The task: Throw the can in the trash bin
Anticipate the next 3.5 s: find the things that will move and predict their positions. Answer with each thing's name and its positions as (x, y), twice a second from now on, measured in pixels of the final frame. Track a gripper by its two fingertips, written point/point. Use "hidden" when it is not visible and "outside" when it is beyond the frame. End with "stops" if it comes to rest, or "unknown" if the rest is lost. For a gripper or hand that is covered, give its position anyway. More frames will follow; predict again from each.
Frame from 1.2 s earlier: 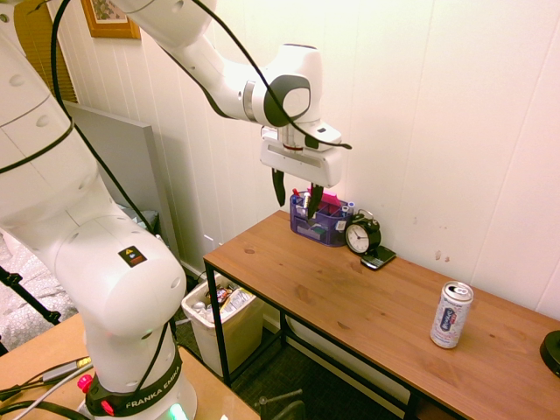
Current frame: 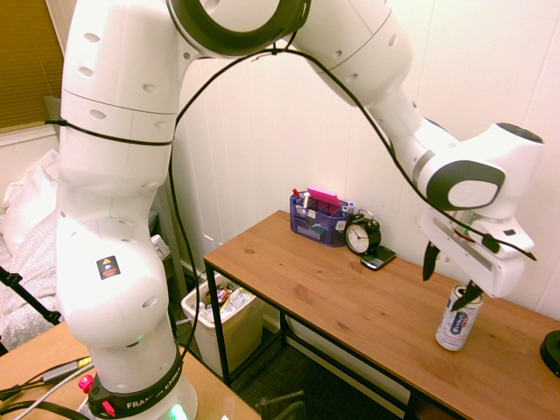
white beverage can: (458, 318) (457, 318) (455, 316) (441, 293) (394, 240) (301, 200) (238, 182) (220, 196)
gripper: (453, 307)/(427, 279) (471, 327)/(444, 296) (474, 321)/(450, 294) (464, 303)/(447, 286) (398, 217)/(383, 208) (286, 172)/(273, 168) (233, 176)/(221, 172) (225, 191)/(213, 187)

